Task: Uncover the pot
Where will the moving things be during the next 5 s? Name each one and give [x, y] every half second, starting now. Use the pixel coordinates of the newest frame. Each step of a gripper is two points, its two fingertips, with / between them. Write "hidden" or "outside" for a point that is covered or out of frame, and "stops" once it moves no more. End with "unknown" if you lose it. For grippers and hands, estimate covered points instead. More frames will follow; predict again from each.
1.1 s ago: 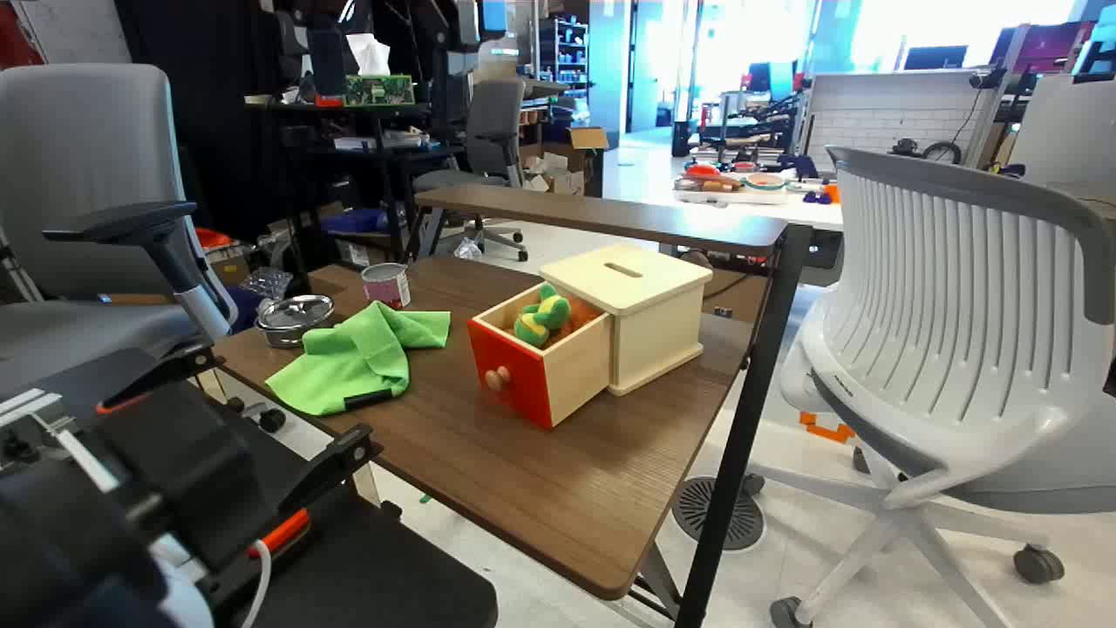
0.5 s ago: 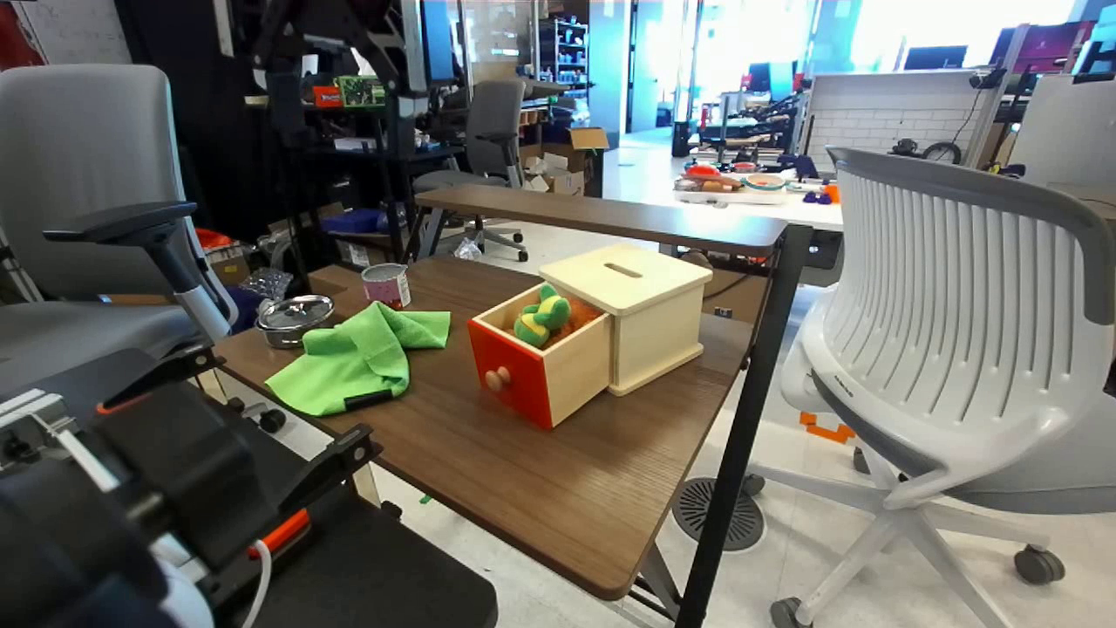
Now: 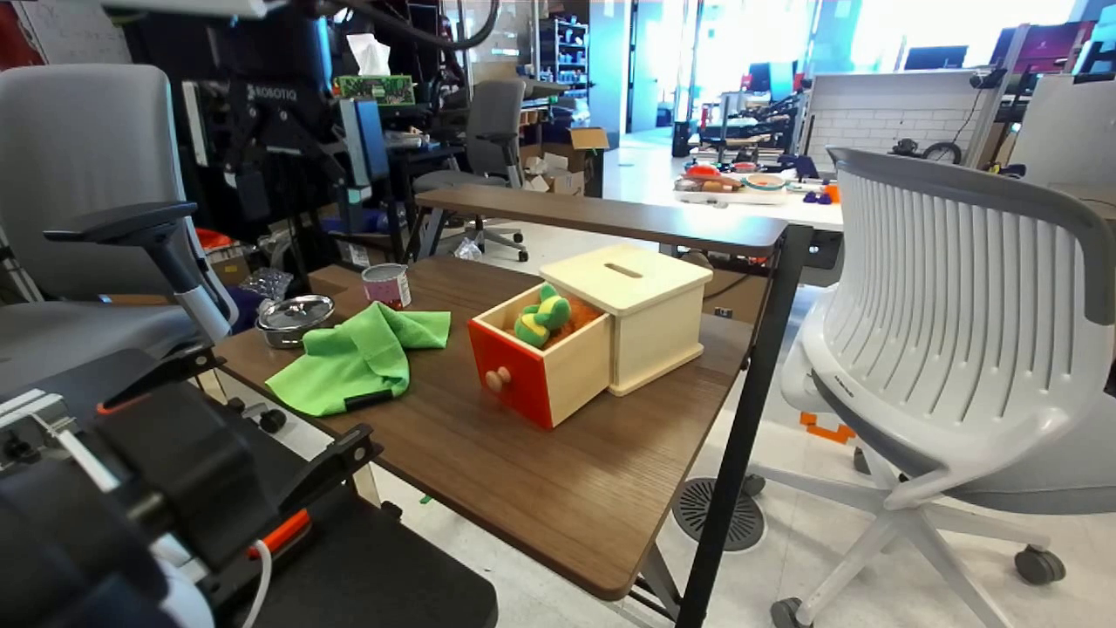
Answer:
gripper: [353, 229]/[264, 217] [308, 287]/[233, 282] [302, 301]/[238, 293] [325, 300]/[268, 291] [318, 305]/[284, 300] [304, 297]/[303, 297] [318, 297]/[311, 296] [322, 293]/[283, 285] [312, 305]/[266, 295] [298, 308]/[285, 305] [300, 304]/[288, 302]

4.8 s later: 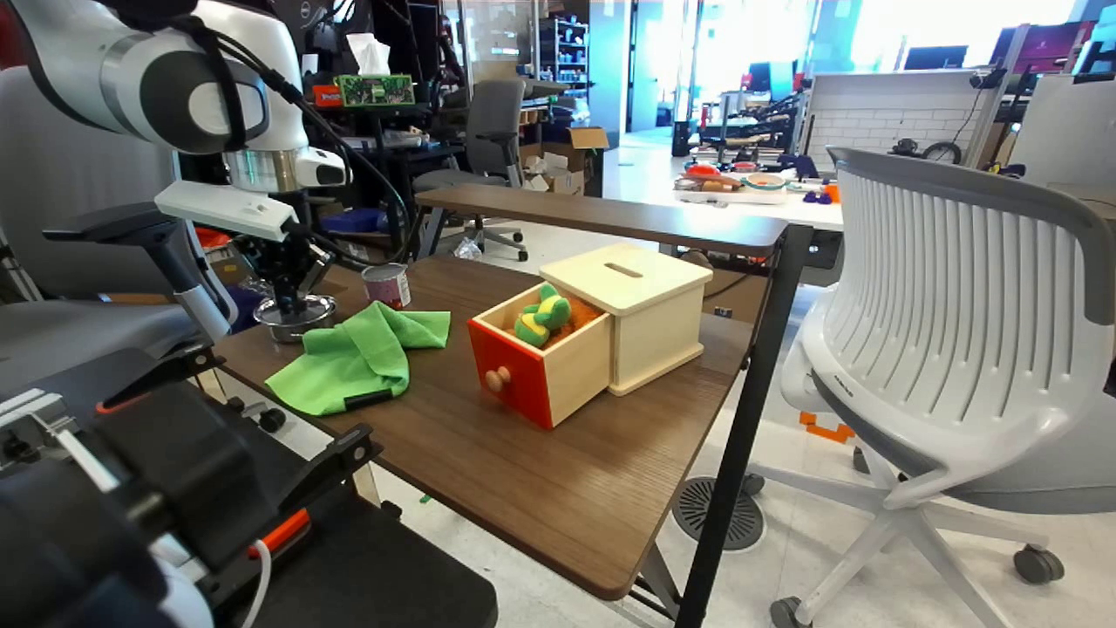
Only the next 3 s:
small steel pot lid: [295, 309] [302, 271] [336, 233] [399, 221] [446, 257] [478, 285] [483, 304]
gripper: [300, 308]/[288, 305] [294, 285]/[281, 282] [346, 221]/[332, 219] [406, 217]/[394, 215] [452, 259]/[441, 257] [484, 283]/[475, 280] [490, 305]/[481, 301]

